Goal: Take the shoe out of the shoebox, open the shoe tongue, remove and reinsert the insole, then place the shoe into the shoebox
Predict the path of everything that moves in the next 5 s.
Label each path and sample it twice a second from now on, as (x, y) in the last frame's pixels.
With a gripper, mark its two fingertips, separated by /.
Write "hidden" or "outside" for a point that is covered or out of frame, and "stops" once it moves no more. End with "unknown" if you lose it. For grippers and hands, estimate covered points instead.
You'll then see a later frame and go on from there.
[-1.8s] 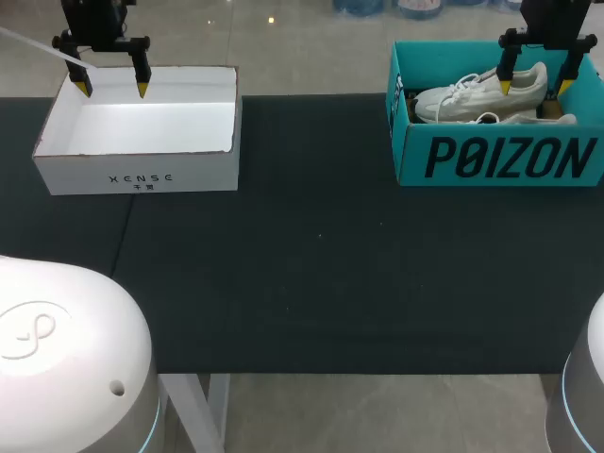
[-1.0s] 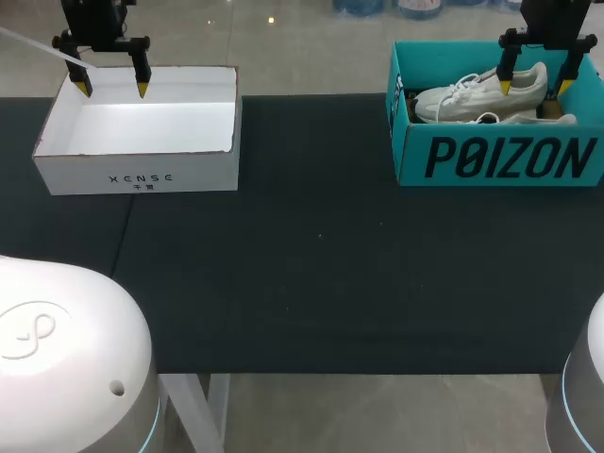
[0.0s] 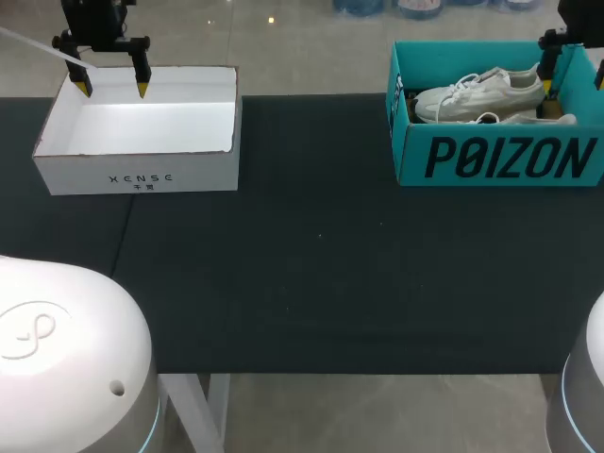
white sneaker: (497, 131) (497, 131) (497, 131) (497, 131) (497, 131) (496, 130) (494, 128) (497, 110) (503, 81) (498, 100) (485, 151)
robot's right gripper: (546, 93)/(593, 89) (572, 91)/outside (563, 104)/outside (549, 119)/(591, 114) (549, 124)/(590, 120) (545, 135)/(586, 130) (559, 136)/(573, 135) (568, 128)/(572, 128) (575, 90)/(580, 90) (590, 57)/(594, 56) (577, 104)/(583, 103)

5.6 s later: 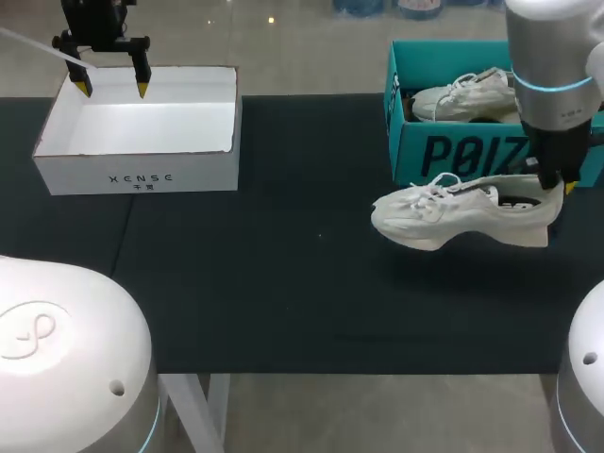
white sneaker: (469, 211) (436, 227) (402, 242) (382, 256) (375, 266) stops
robot's right gripper: (557, 191)/(562, 189) (530, 225)/(535, 223) (488, 232)/(493, 230) (464, 238)/(469, 236) (453, 251)/(458, 250) (448, 248)/(485, 239) (473, 238)/(517, 211) (486, 247)/(520, 211) (485, 285)/(503, 237) (506, 295)/(502, 241) (498, 282)/(486, 229)

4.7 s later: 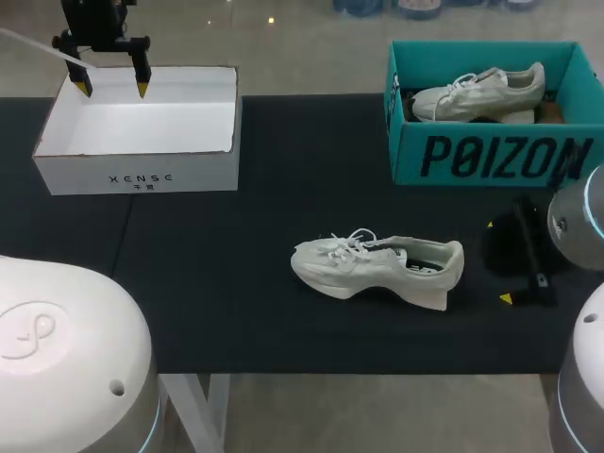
robot's left gripper: (94, 95)/(142, 95) (94, 95)/(142, 95) (94, 95)/(142, 95) (94, 95)/(142, 95) (94, 95)/(142, 95) (94, 95)/(142, 95) (94, 95)/(142, 95) (94, 95)/(142, 95) (94, 95)/(142, 95) (94, 95)/(142, 95) (128, 100)/(176, 102)
robot's right gripper: (508, 294)/(495, 240) (497, 275)/(487, 225) (492, 284)/(488, 239) (483, 298)/(480, 254) (478, 294)/(476, 253) (458, 294)/(454, 254) (442, 296)/(438, 257) (439, 297)/(434, 259) (436, 297)/(430, 261) stops

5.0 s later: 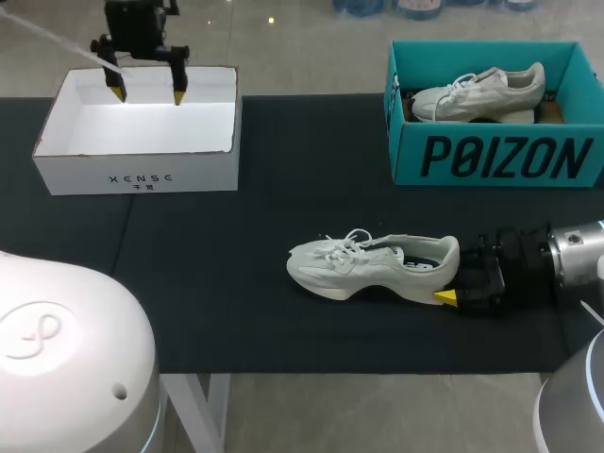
robot's left gripper: (128, 100)/(176, 102) (204, 127)/(253, 137) (203, 129)/(252, 140) (281, 172)/(330, 180) (342, 200)/(392, 204) (378, 228)/(427, 231) (376, 238)/(423, 242) (373, 246)/(418, 252) (368, 252)/(409, 258) (384, 247)/(392, 248) (369, 235)/(371, 235)

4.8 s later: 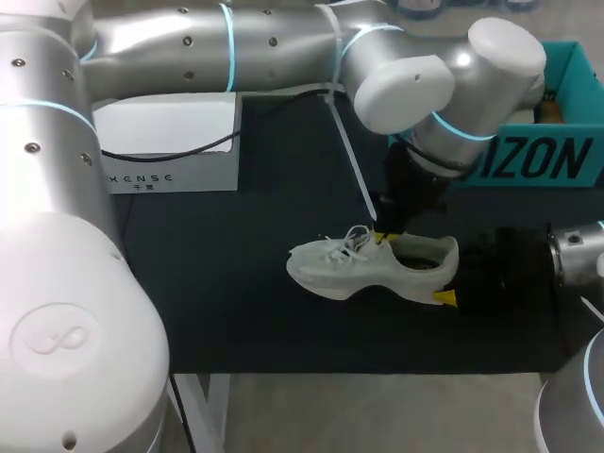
robot's left gripper: (380, 241)/(382, 241) (352, 232)/(353, 232) (348, 238)/(377, 237) (355, 247)/(388, 247) (361, 244)/(362, 244) (344, 249)/(345, 249) (329, 255)/(343, 253) (327, 238)/(358, 232) (340, 196)/(389, 206) (345, 193)/(393, 209) (365, 209)/(407, 240)

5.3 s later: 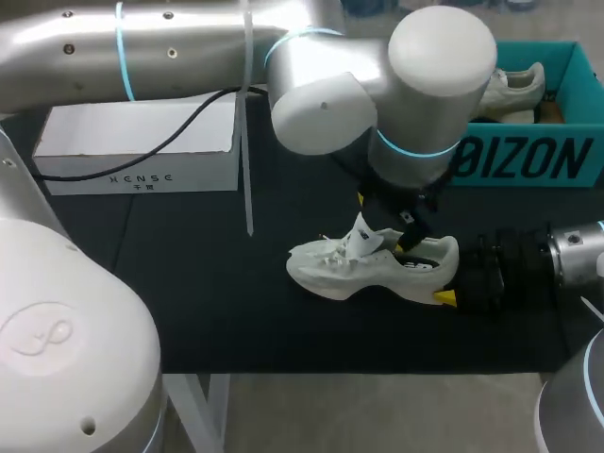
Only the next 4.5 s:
robot's left gripper: (369, 206)/(402, 245) (388, 203)/(400, 251) (403, 218)/(400, 249) (411, 246)/(411, 247) (405, 258)/(405, 258) (405, 274)/(405, 274) (405, 272)/(405, 279) (403, 268)/(403, 283) (399, 280)/(398, 286) (398, 273)/(398, 274)

